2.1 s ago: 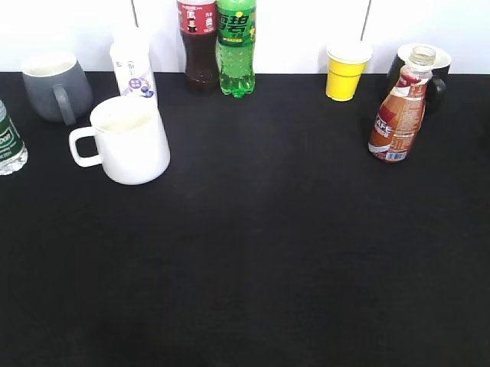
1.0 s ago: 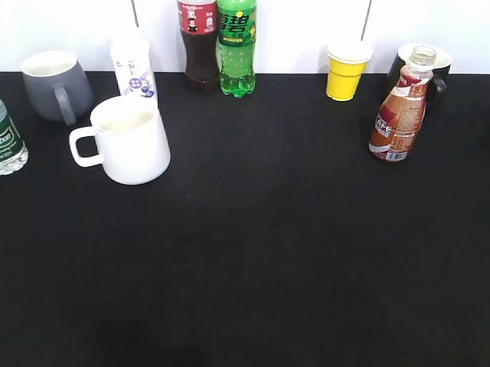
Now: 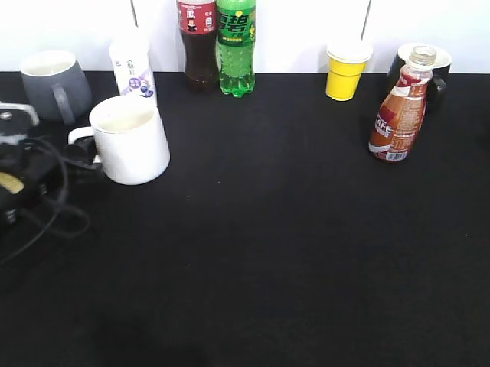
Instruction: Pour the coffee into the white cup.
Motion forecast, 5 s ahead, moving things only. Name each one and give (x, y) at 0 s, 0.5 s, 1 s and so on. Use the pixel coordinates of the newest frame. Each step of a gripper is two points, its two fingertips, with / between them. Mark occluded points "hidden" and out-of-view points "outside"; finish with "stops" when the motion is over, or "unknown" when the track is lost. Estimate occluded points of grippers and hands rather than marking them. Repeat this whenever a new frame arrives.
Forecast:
white mug: (127, 140) (154, 130) (191, 118) (204, 126) (204, 125) (205, 125) (205, 125) (282, 118) (316, 119) (319, 124) (320, 131)
brown coffee bottle: (400, 109) (400, 109) (400, 109) (400, 109) (401, 102) (403, 89) (404, 77) (401, 31) (404, 20) stops
robot's left gripper: (54, 144)/(91, 144) (124, 103)/(128, 104) (187, 86)/(190, 89) (186, 87)/(189, 89) (185, 86)/(189, 88) (185, 86)/(189, 88) (186, 86)/(189, 89) (276, 69)/(279, 72) (294, 76)/(298, 79) (301, 82)/(304, 85) (304, 87)/(307, 90)
robot's right gripper: outside outside outside outside (436, 145)/(481, 141) (371, 126)/(407, 119) (368, 110)/(396, 104) (354, 50)/(382, 12) (366, 33)/outside (369, 33)/outside (372, 33)/outside

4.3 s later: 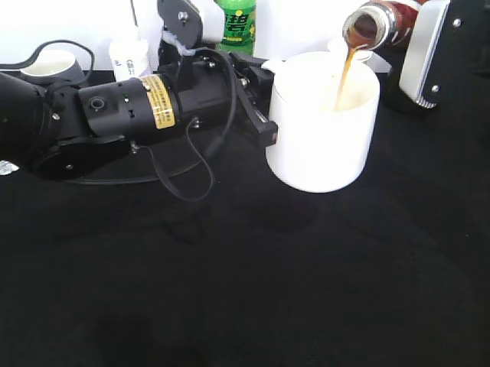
white mug: (319, 121) (320, 128) (320, 136) (305, 139) (262, 135) (219, 130) (153, 138) (134, 134) (142, 127) stops
brown coffee bottle: (406, 18) (402, 19) (399, 20) (398, 20) (400, 20) (403, 19) (405, 17) (405, 17) (406, 34) (380, 105) (379, 105)
robot's left gripper: (297, 75)/(301, 77) (303, 86)/(307, 89) (303, 88)/(307, 91) (304, 90)/(307, 93) (303, 90)/(306, 93) (260, 77)/(264, 80) (109, 101)/(113, 102) (94, 117)/(107, 118) (67, 124)/(88, 128) (54, 105)/(77, 112) (54, 111)/(77, 118)
robot's right gripper: (369, 33)/outside (371, 33)/outside (371, 29)/outside (371, 27)/outside (371, 24)/outside (352, 7)/outside (366, 18)/(400, 0) (366, 18)/(400, 0) (364, 42)/(398, 32) (347, 119)/(376, 113) (360, 137)/(400, 127)

